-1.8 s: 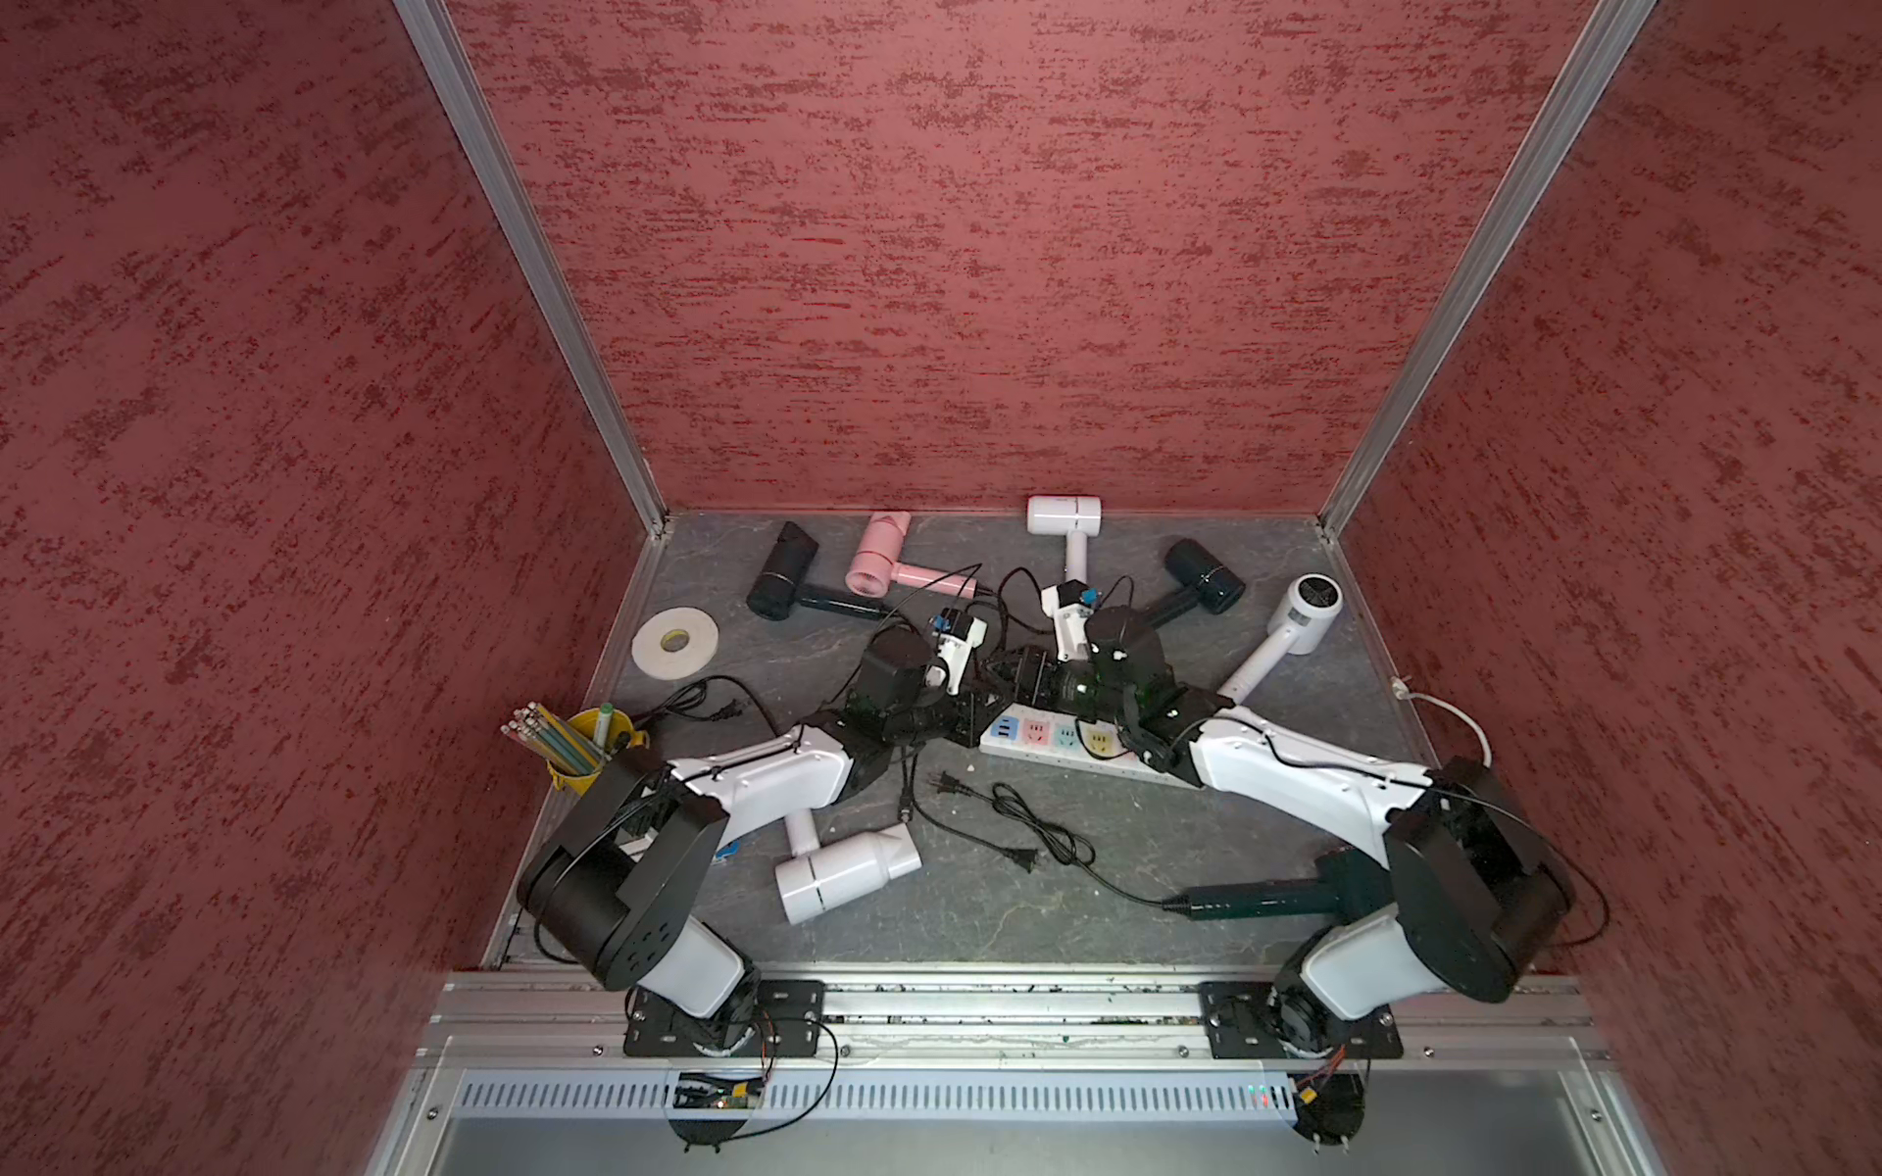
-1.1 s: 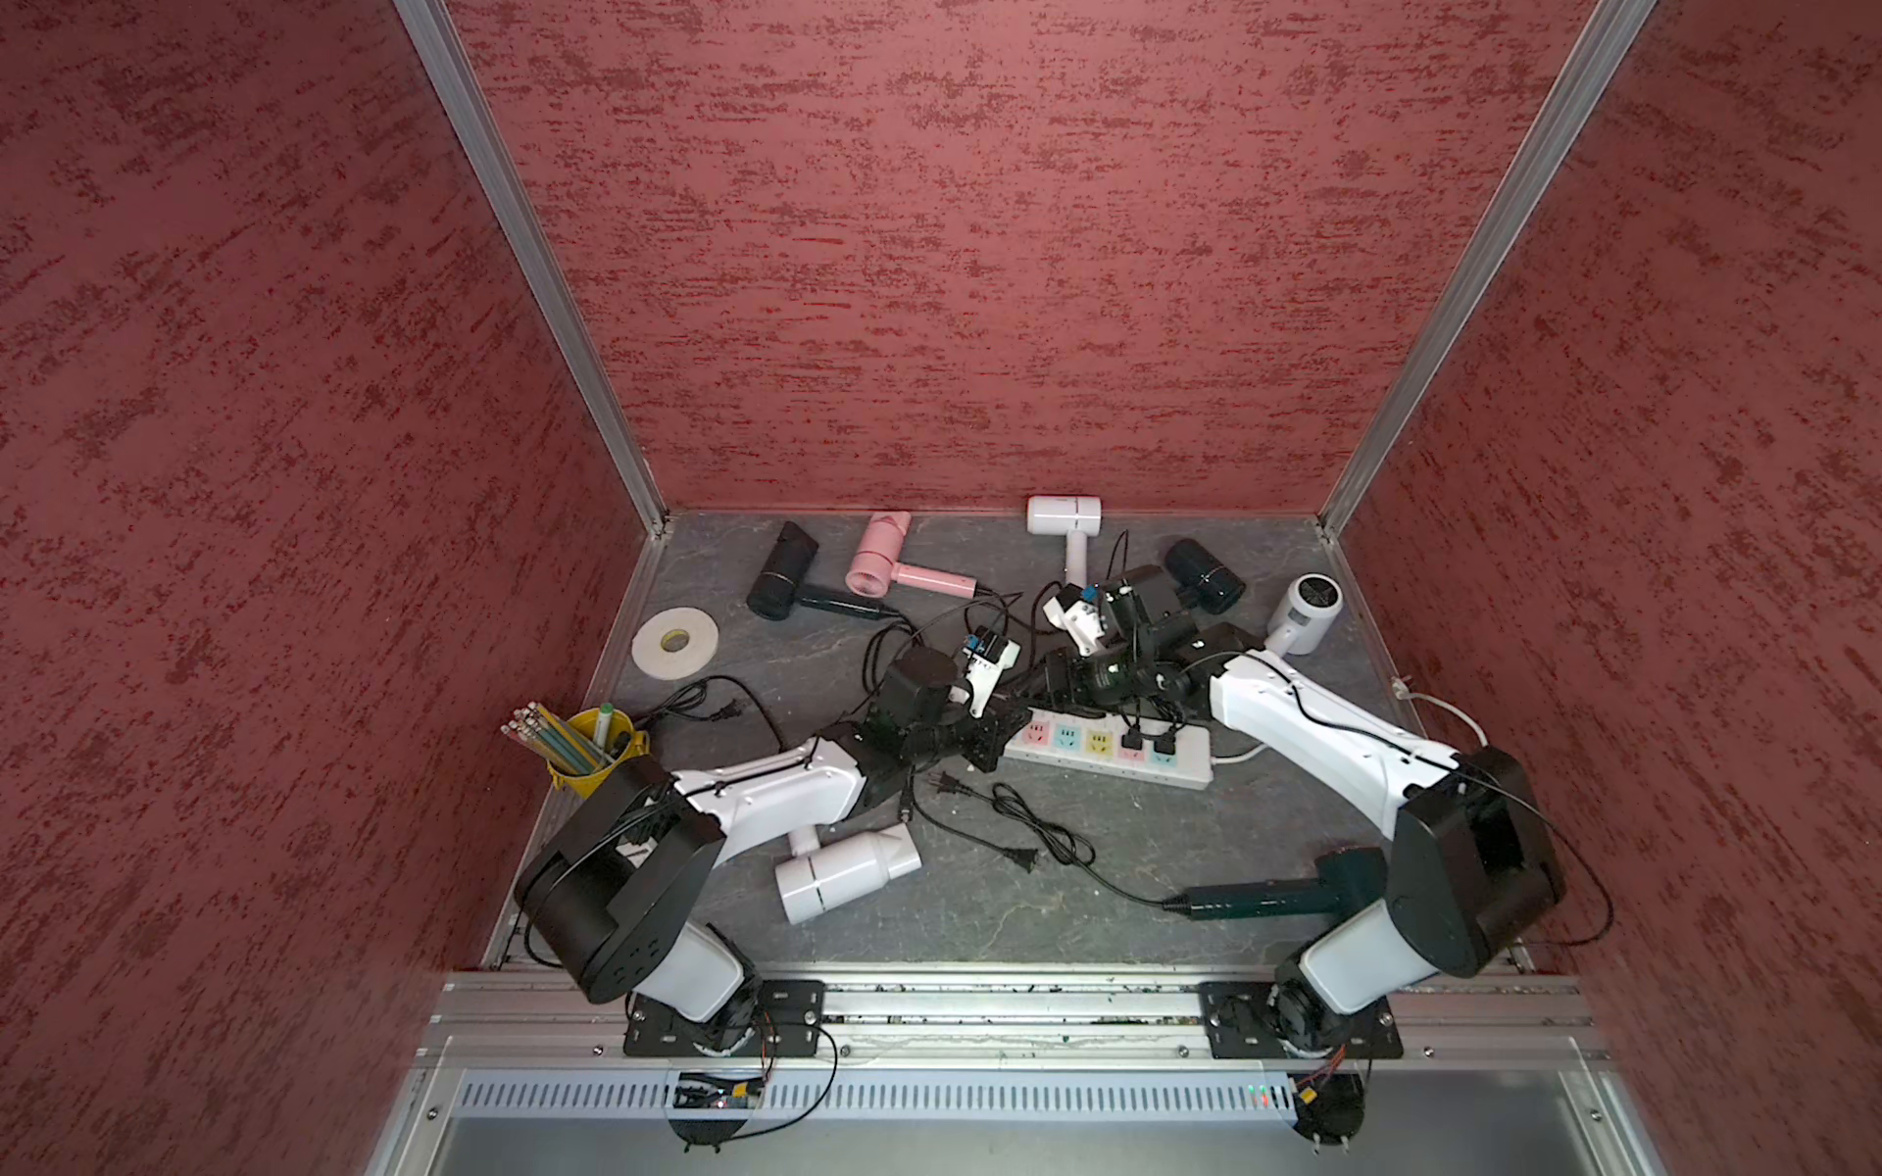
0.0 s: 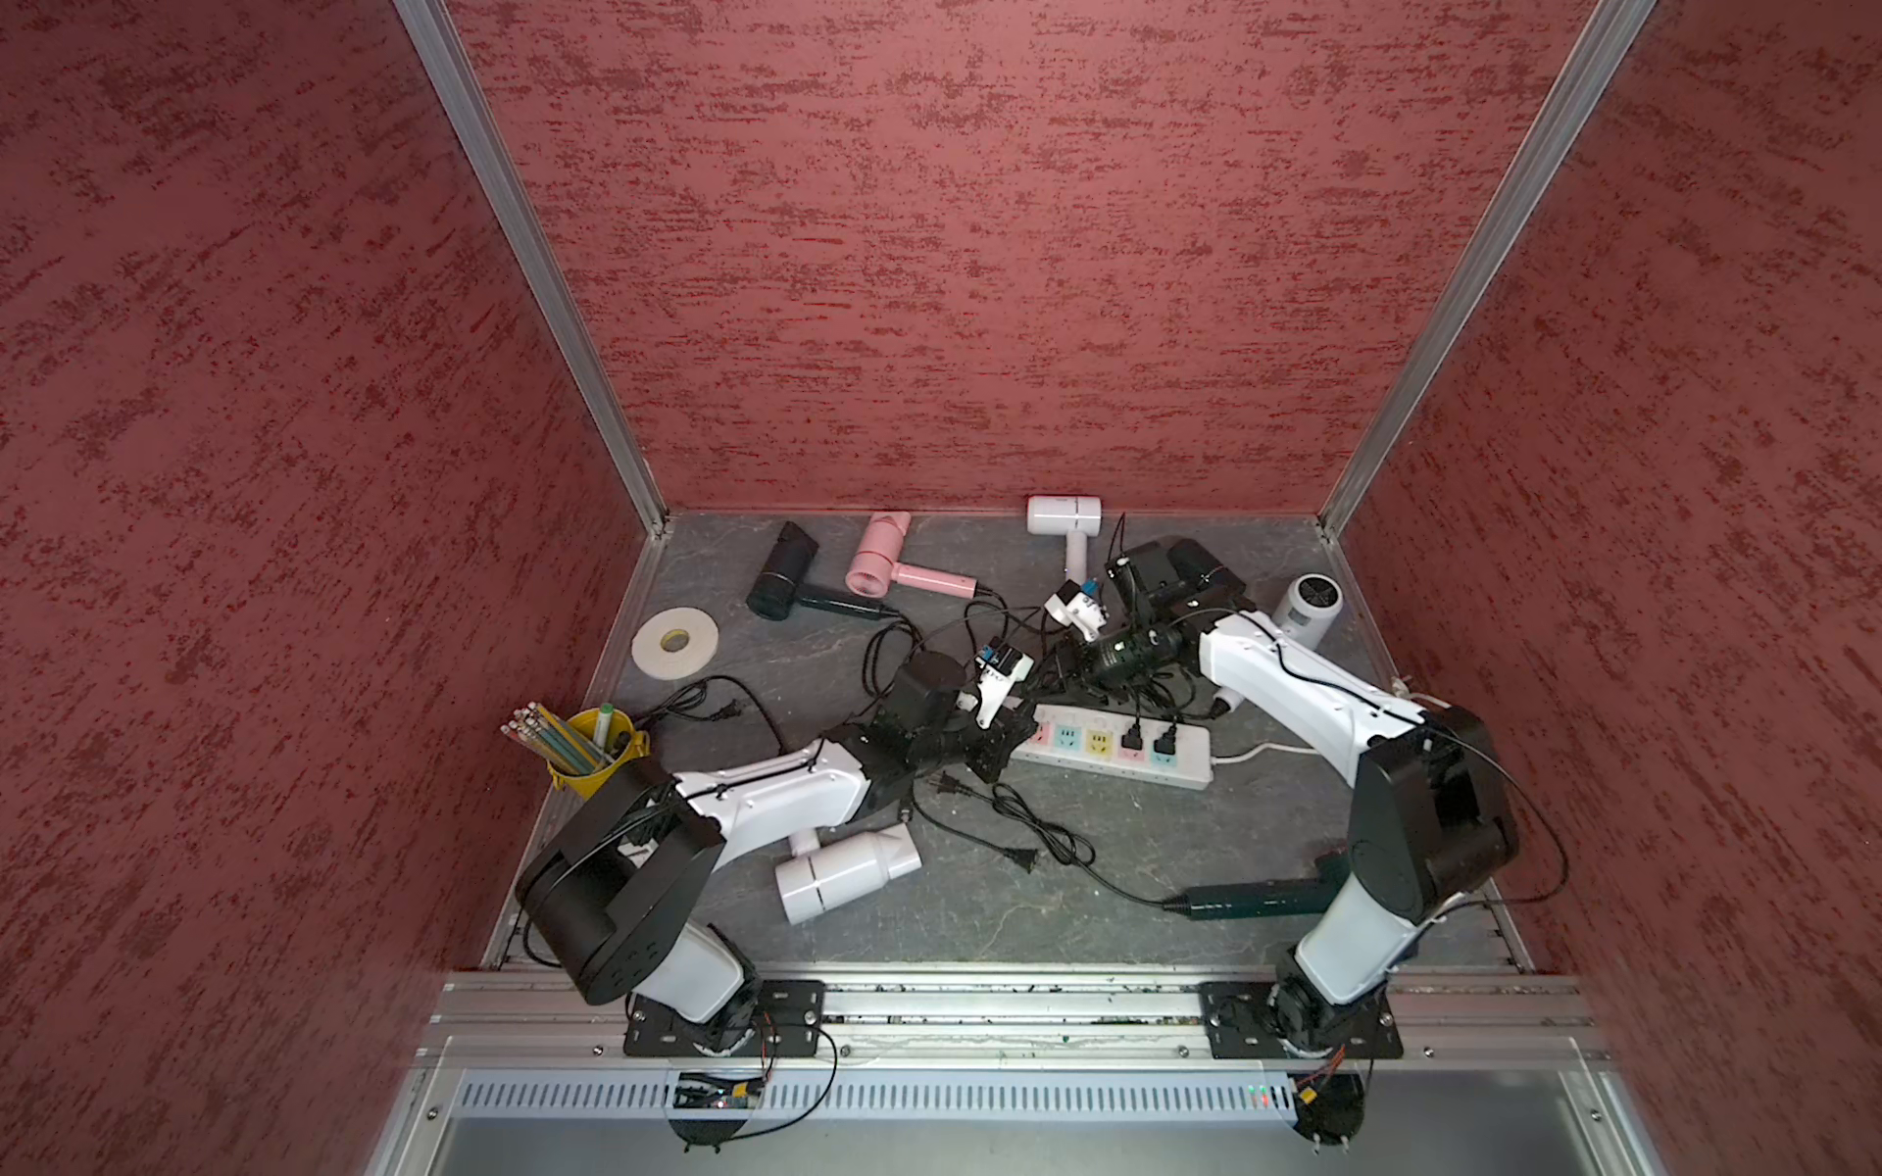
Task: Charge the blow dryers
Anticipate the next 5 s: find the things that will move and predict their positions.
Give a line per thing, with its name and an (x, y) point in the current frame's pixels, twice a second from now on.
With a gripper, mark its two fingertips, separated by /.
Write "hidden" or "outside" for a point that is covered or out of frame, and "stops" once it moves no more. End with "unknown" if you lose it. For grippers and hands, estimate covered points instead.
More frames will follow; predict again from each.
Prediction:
robot's left gripper: (1034, 726)/(1036, 728) (1034, 728)/(1037, 730) (1017, 711)/(1051, 739) (954, 668)/(1008, 684) (934, 665)/(987, 669) stops
robot's right gripper: (1024, 692)/(1036, 697) (1024, 696)/(1033, 699) (1036, 703)/(1041, 705) (1068, 685)/(1074, 685) (1085, 681)/(1093, 682) (1092, 718)/(1100, 720) (1108, 725)/(1116, 727) stops

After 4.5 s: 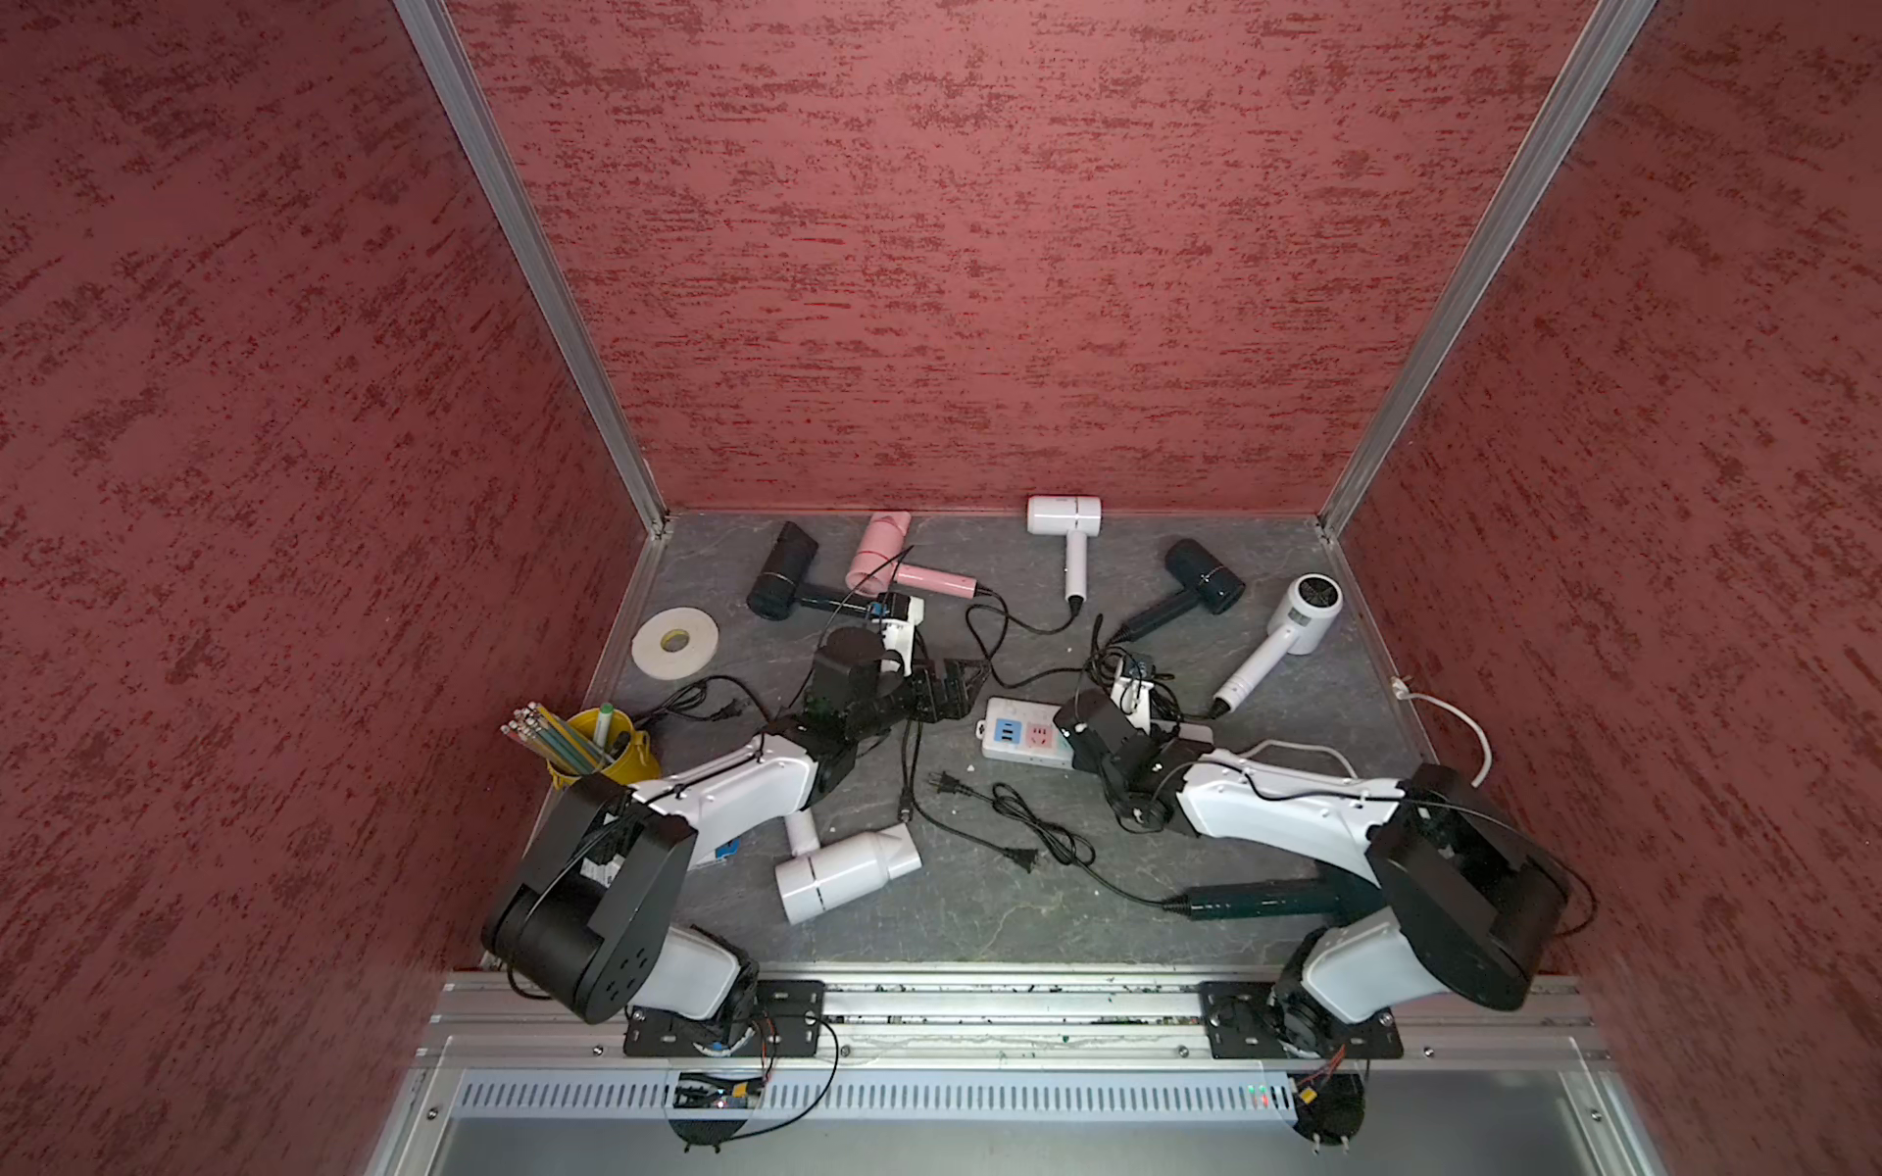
robot's left gripper: (936, 664)/(988, 668) (936, 664)/(989, 667) (937, 662)/(989, 666) (935, 664)/(987, 668) (920, 664)/(975, 669) (879, 652)/(938, 655) (851, 649)/(914, 646) (847, 657)/(910, 652) (852, 664)/(915, 656) (799, 684)/(858, 651) (751, 762)/(799, 709)
robot's right gripper: (1107, 723)/(1115, 724) (1103, 729)/(1110, 730) (1100, 740)/(1108, 741) (1093, 733)/(1100, 734) (1075, 738)/(1101, 739) (1068, 706)/(1118, 710) (1009, 767)/(1050, 763) (992, 783)/(1033, 780) (1042, 767)/(1086, 768) (1027, 727)/(1081, 721) (1072, 707)/(1132, 706)

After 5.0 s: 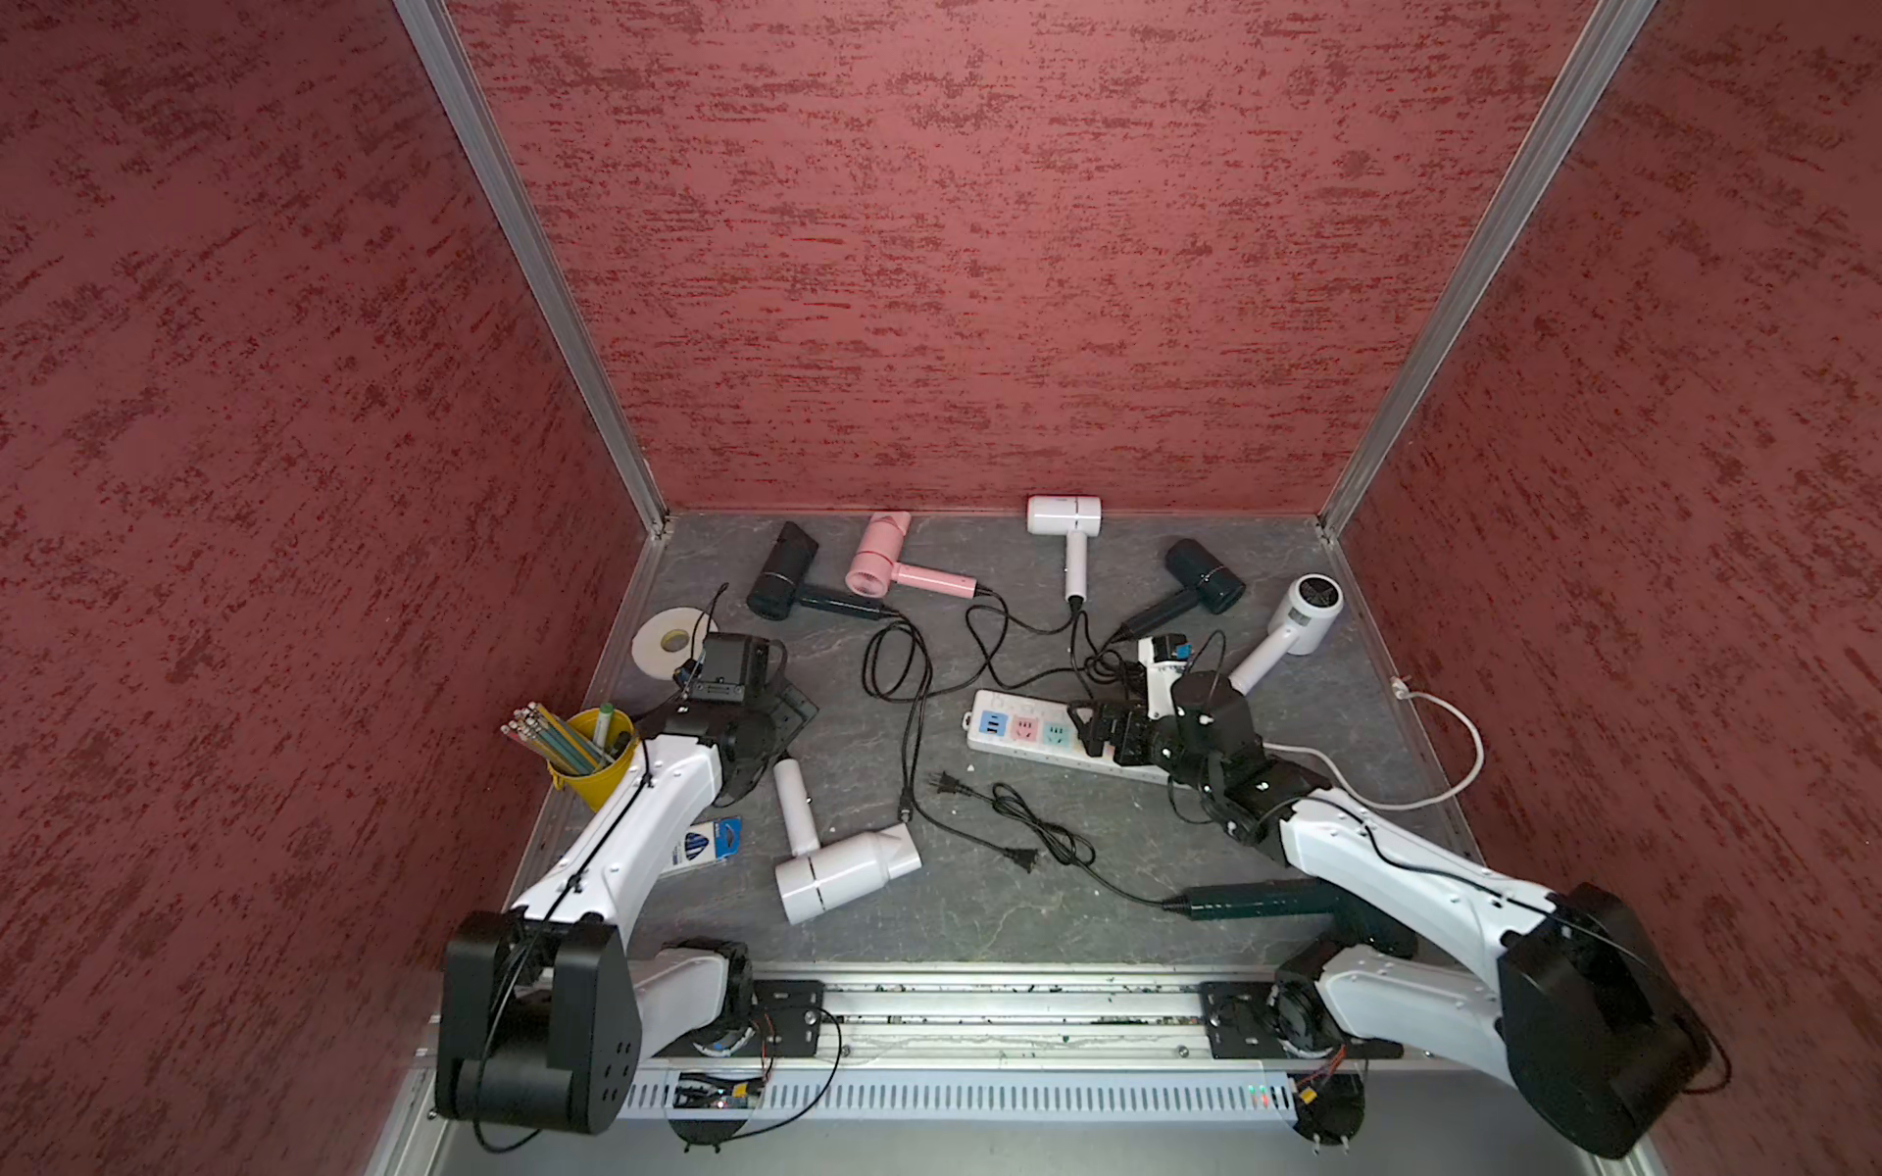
robot's left gripper: (751, 762)/(799, 709) (834, 723)/(888, 691) (872, 723)/(928, 704) (922, 772)/(975, 764) (934, 776)/(986, 766) (927, 781)/(977, 765) (914, 777)/(960, 757) (914, 777)/(961, 757) (913, 783)/(958, 756) (913, 784)/(945, 752) (928, 786)/(958, 754)
robot's right gripper: (1072, 707)/(1132, 706) (1080, 703)/(1141, 703) (1090, 697)/(1152, 700) (1095, 696)/(1155, 696) (1168, 711)/(1208, 729) (1190, 739)/(1209, 752) (1169, 742)/(1184, 753) (1154, 711)/(1169, 721) (1194, 657)/(1219, 667) (1178, 676)/(1202, 684) (1155, 693)/(1175, 698)

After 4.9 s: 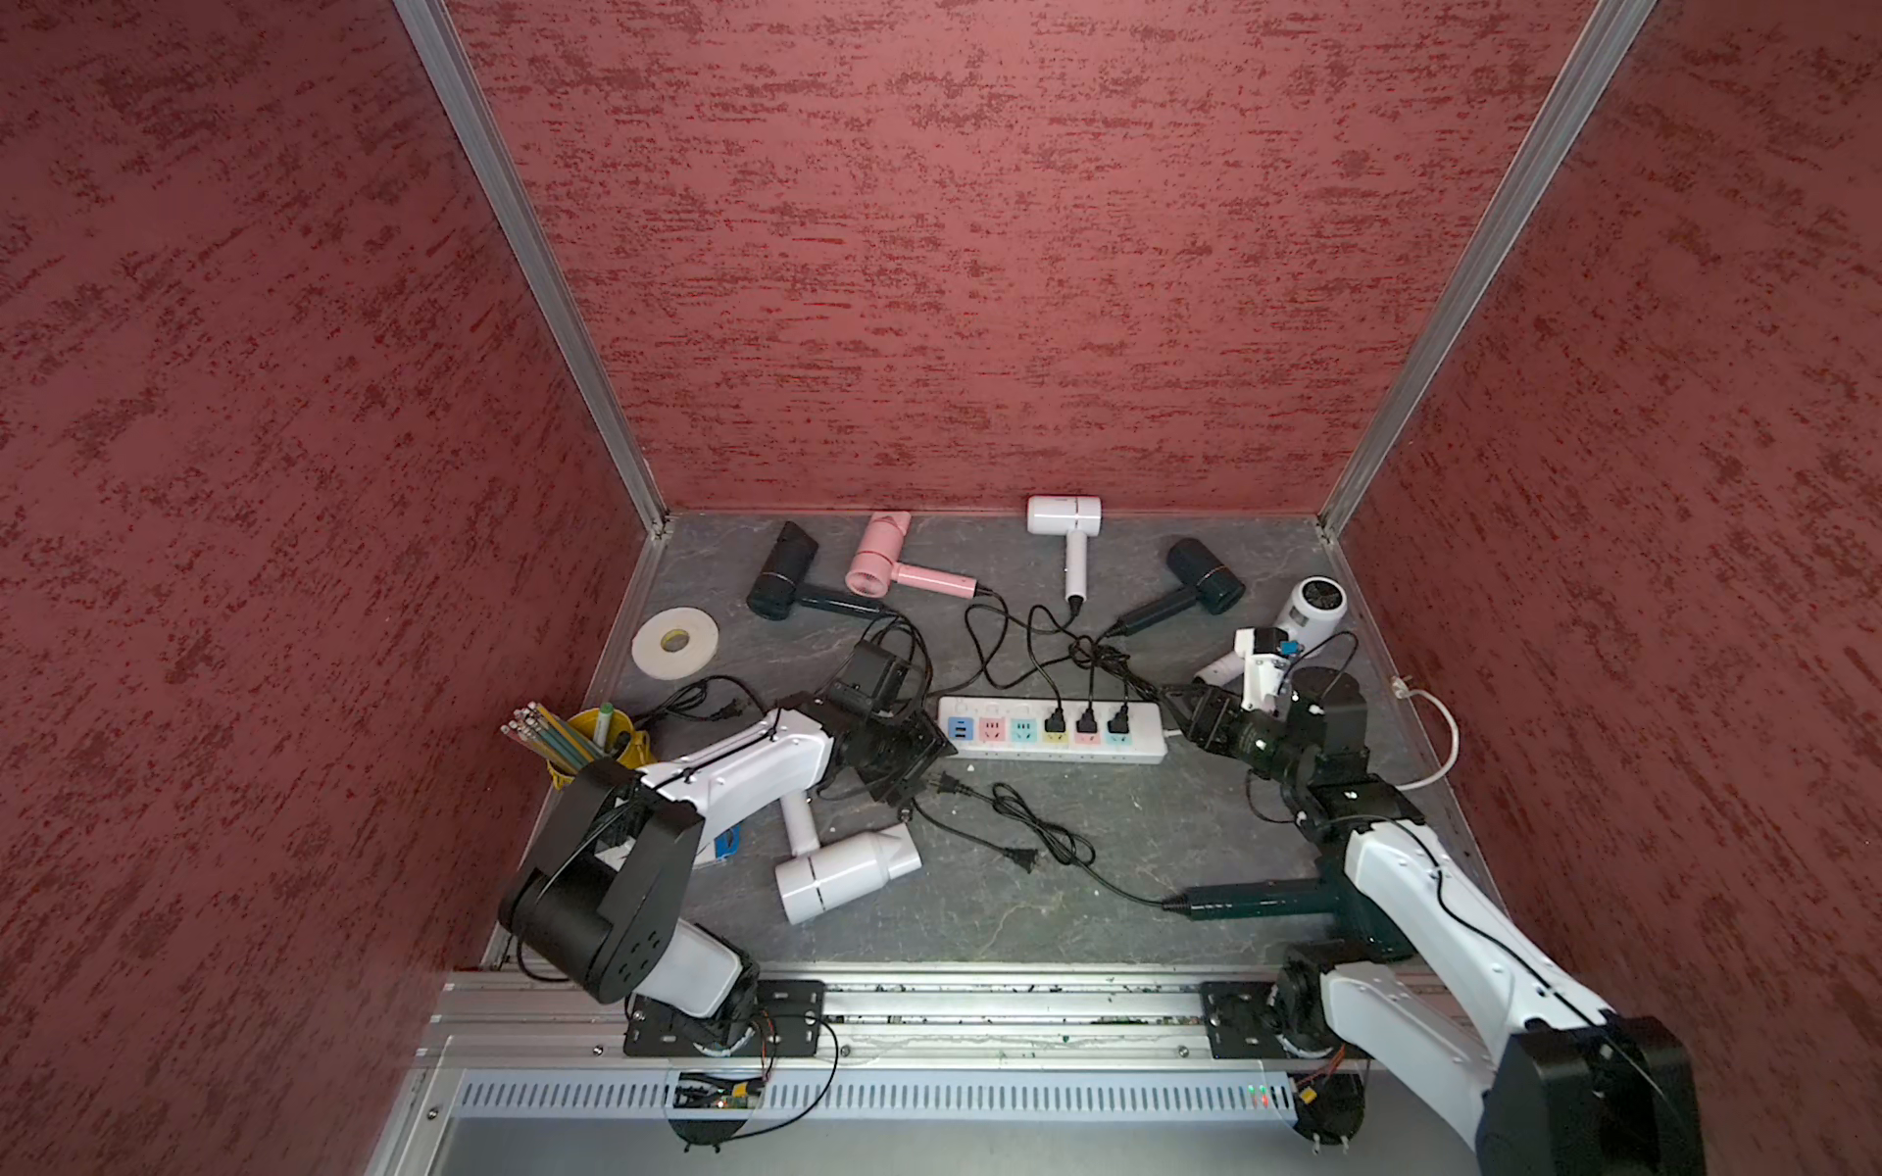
black plug with bundled cord: (953, 782) (956, 778) (965, 771) (981, 757) (997, 744) (1000, 743) (1000, 745) (990, 761) (976, 782) stops
robot's left gripper: (926, 784)/(955, 753) (936, 789)/(966, 758) (952, 784)/(965, 772) (968, 768)/(977, 760) (1003, 753)/(1012, 748) (1006, 765)/(1016, 760) (1007, 763)/(1016, 759) (998, 763)/(1019, 753) (983, 732)/(1008, 720) (922, 739)/(947, 721) (916, 739)/(940, 721)
robot's right gripper: (1161, 690)/(1182, 695) (1141, 700)/(1162, 705) (1124, 712)/(1144, 715) (1067, 737)/(1090, 730) (1041, 767)/(1062, 747) (1028, 774)/(1043, 755) (1018, 769)/(1027, 756) (1020, 763)/(1022, 761) (1022, 767)/(1035, 754) (993, 787)/(1003, 774) (989, 802)/(1002, 784)

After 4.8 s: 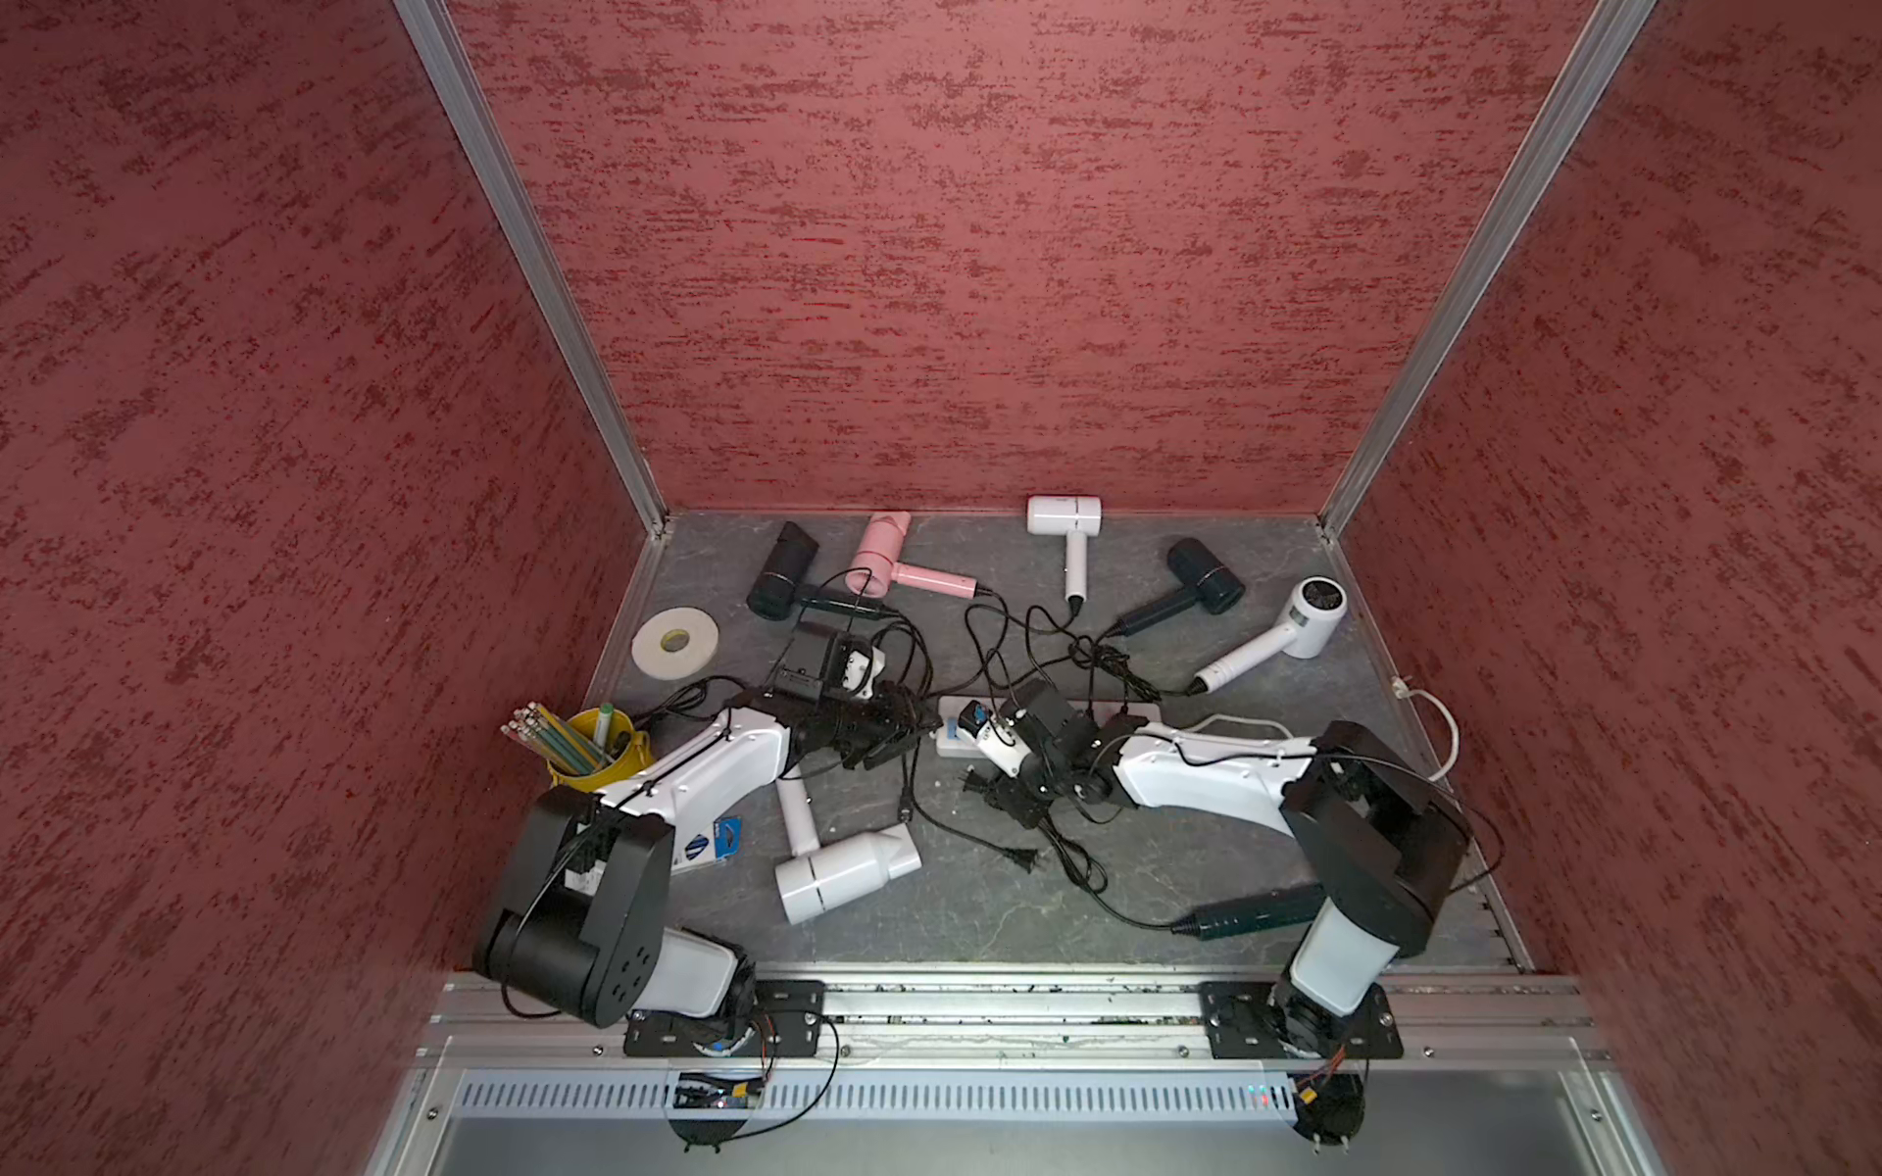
black plug with bundled cord: (976, 782) (976, 782) (976, 782) (1019, 770) (1062, 758) (1096, 750) (1102, 750) (1104, 737) (1100, 709) (1105, 699) (1111, 691)
robot's left gripper: (916, 741)/(940, 722) (915, 737)/(939, 718) (912, 738)/(936, 719) (920, 719)/(948, 701) (939, 690)/(999, 689) (961, 656)/(1013, 660) (966, 659)/(1007, 658) (975, 660)/(1012, 658) (969, 679)/(1004, 676) (977, 690)/(1012, 687) (980, 693)/(1013, 690)
robot's right gripper: (989, 800)/(1001, 783) (989, 796)/(998, 782) (987, 791)/(989, 788) (1011, 775)/(1014, 772) (1077, 755)/(1081, 753) (1105, 776)/(1110, 775) (1107, 799)/(1111, 799) (1097, 796)/(1101, 796) (1108, 754)/(1112, 753) stops

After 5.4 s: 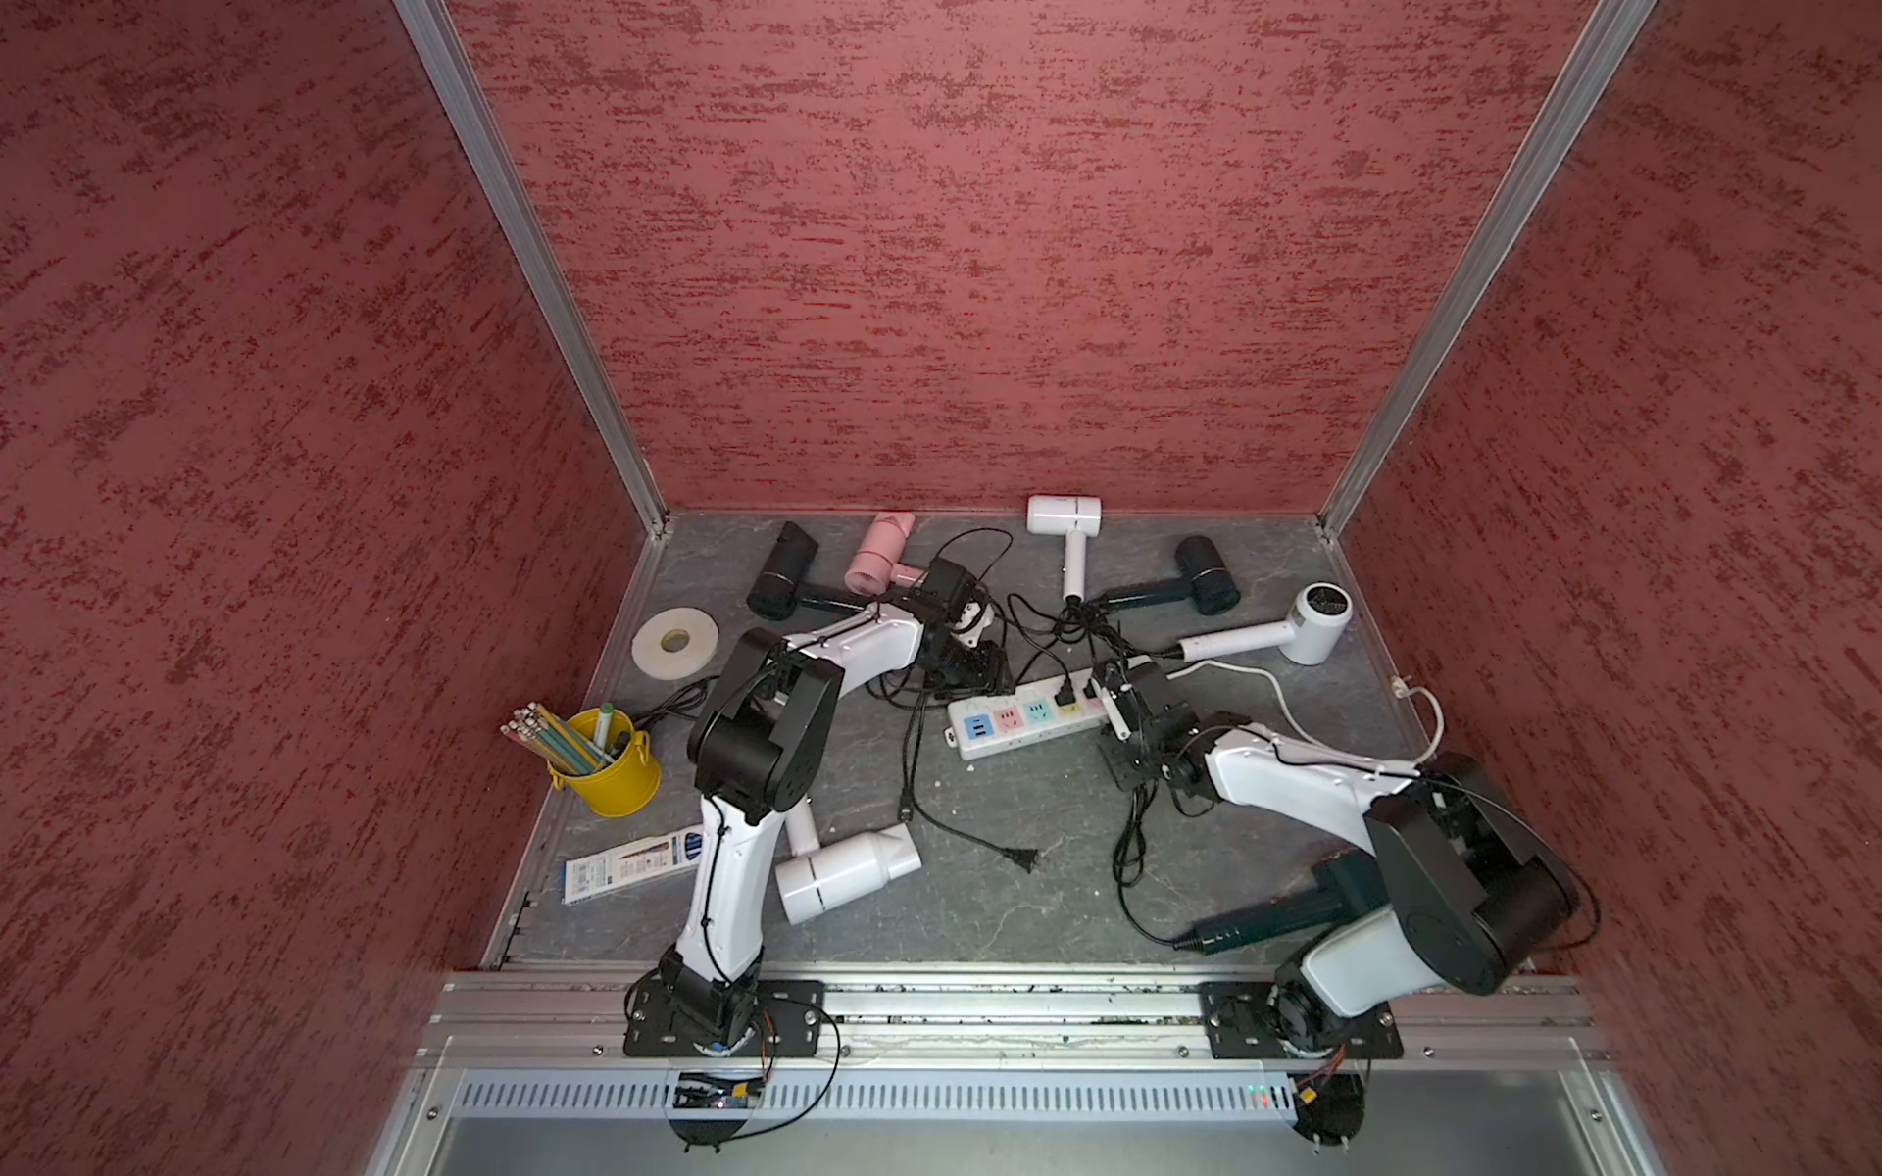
robot's left gripper: (980, 694)/(1013, 692) (980, 697)/(1013, 694) (994, 706)/(1028, 707) (988, 716)/(1020, 712) (976, 681)/(1002, 669) (1006, 669)/(1030, 661) (1037, 679)/(1061, 672) stops

